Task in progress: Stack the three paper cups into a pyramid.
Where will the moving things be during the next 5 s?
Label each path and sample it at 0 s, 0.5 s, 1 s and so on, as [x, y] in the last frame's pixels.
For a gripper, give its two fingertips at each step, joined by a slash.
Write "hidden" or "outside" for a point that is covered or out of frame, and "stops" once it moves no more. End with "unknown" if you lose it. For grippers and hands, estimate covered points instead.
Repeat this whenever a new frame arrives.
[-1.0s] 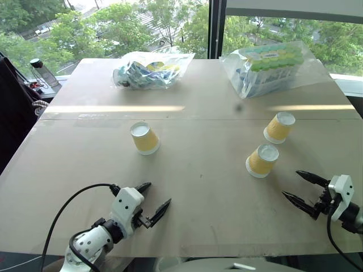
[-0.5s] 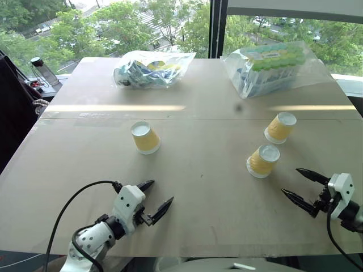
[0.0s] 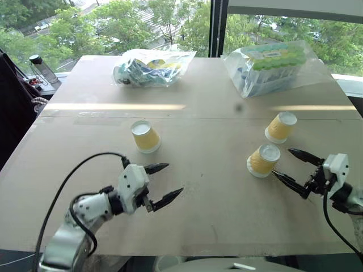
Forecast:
yellow and white paper cup: [263, 161] [242, 152] [216, 141] [197, 132] stops
yellow and white paper cup: [280, 128] [280, 128] [280, 128] [283, 127] [282, 127] [279, 126] [277, 126] [259, 128] [224, 133] [220, 134] [220, 134]
left gripper: [169, 164]/[184, 188] [166, 147]/[181, 171] [151, 139]/[169, 158] [146, 139]/[166, 155] [174, 136]/[192, 156] [201, 129]/[218, 152] [200, 128]/[216, 150] [186, 134]/[205, 152] [168, 142]/[189, 157] [167, 139]/[189, 155] [147, 137]/[173, 148]
right gripper: [272, 171]/[288, 150] [240, 154]/[255, 136] [209, 140]/[223, 125] [190, 132]/[202, 116] [227, 129]/[245, 111] [267, 114]/[292, 104] [267, 114]/[289, 108] [249, 117]/[265, 110] [213, 125]/[226, 115] [204, 129]/[222, 115] [221, 139]/[236, 120]

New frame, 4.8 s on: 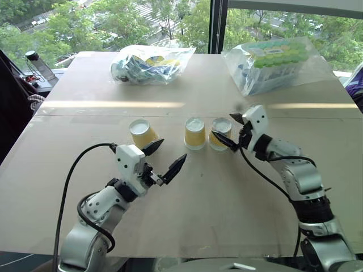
yellow and white paper cup: [144, 135] [144, 135] [145, 133] [147, 131] [155, 120] [176, 100] [215, 96] [210, 112] stops
left gripper: [164, 139]/[187, 153] [121, 135]/[151, 140] [126, 127]/[153, 133] [130, 120]/[155, 125] [143, 104]/[164, 109] [170, 80]/[186, 88] [219, 74]/[229, 87] [216, 90]/[225, 104] [215, 86]/[225, 103] [214, 81]/[225, 102] [206, 81]/[218, 105]
right gripper: [212, 130]/[229, 114] [236, 153]/[247, 129] [239, 153]/[250, 126] [242, 152]/[254, 124] [246, 152]/[259, 125] [252, 153]/[266, 127] [258, 156]/[275, 132] [260, 158]/[278, 134] [260, 157]/[278, 133] [260, 156]/[278, 132] [261, 158]/[279, 135]

